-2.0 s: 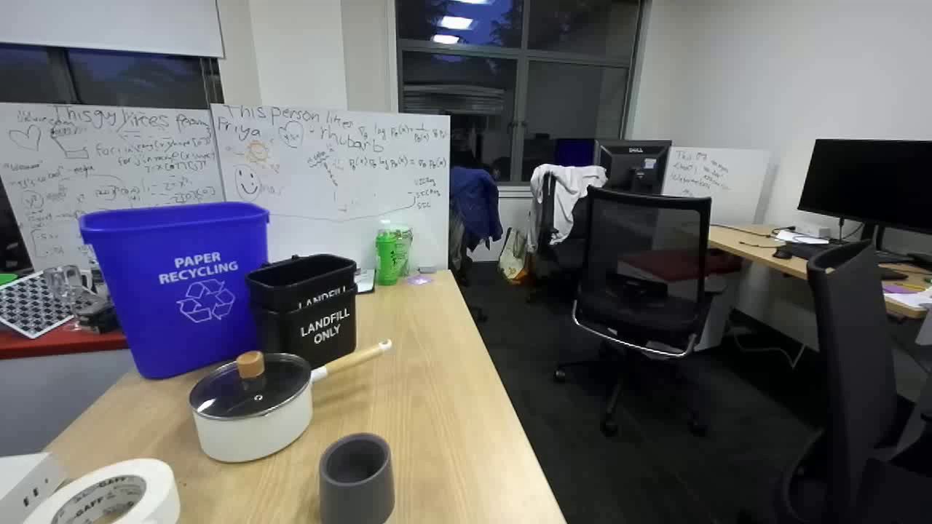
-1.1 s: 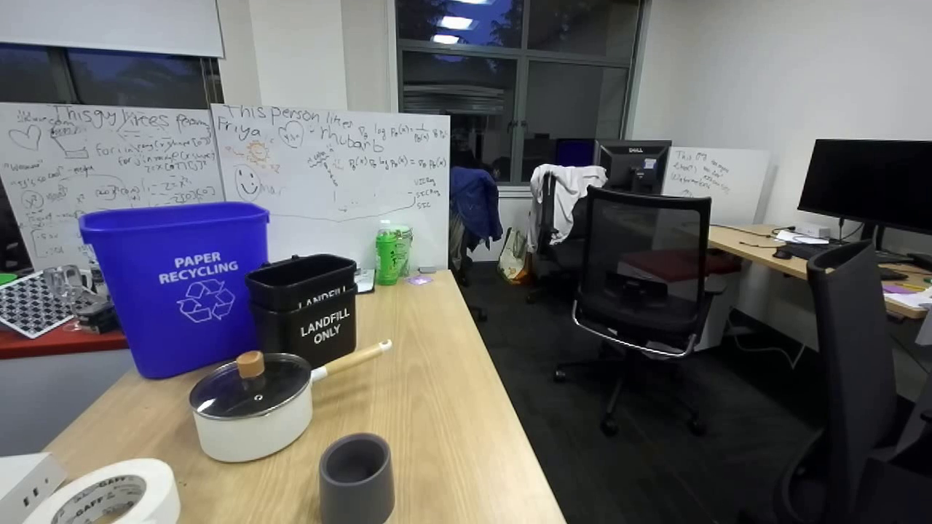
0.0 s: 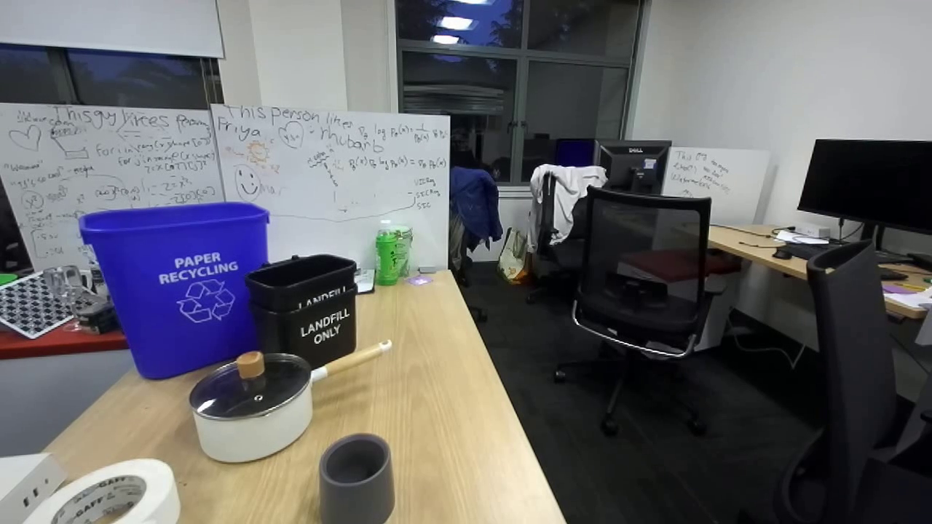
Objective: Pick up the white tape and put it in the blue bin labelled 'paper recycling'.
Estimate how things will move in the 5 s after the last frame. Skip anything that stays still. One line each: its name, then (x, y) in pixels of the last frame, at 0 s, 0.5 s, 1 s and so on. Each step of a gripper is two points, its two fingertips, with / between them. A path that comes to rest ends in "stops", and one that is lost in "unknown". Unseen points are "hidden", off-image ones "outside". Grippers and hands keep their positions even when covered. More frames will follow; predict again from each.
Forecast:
white tape roll: (102, 509) (102, 509) (102, 509) (102, 509) (102, 509) (102, 509) (102, 509) (102, 509) (102, 509) (107, 511) (126, 508)
robot gripper: outside outside outside outside outside outside outside outside (111, 514)/(41, 515) (119, 510)/(52, 513) (107, 508)/(74, 512)

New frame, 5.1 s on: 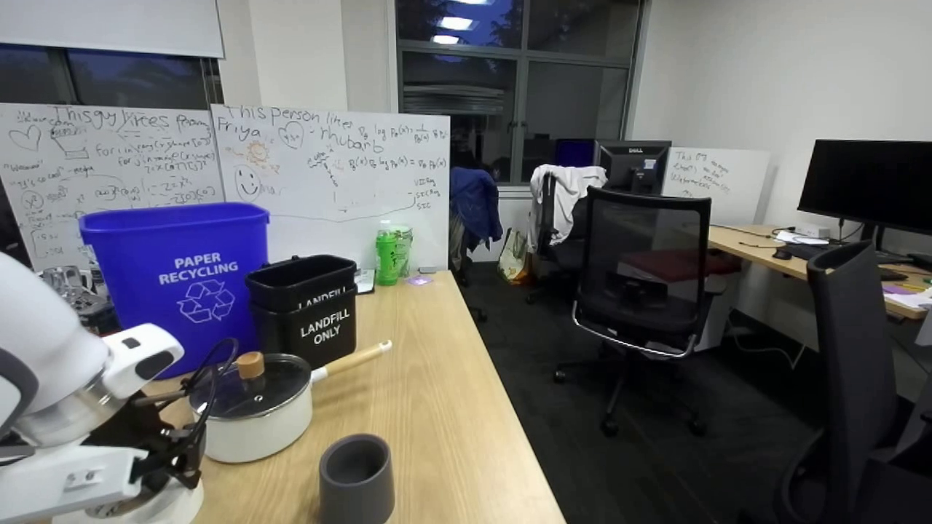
white tape roll: (128, 508) (124, 506) (113, 465) (127, 401) (174, 333) (221, 264) (255, 207) (252, 164) hidden hidden hidden
small white dish: hidden hidden hidden (219, 513) (209, 514) (199, 515) stops
robot gripper: (105, 508)/(77, 512) (97, 506)/(76, 512) (85, 462)/(66, 471) (102, 396)/(83, 406) (154, 328)/(135, 337) (206, 260)/(188, 268) (243, 204)/(225, 211) (241, 164)/(223, 171) (173, 168)/(155, 174) (176, 171)/(144, 177) (190, 174)/(143, 180)

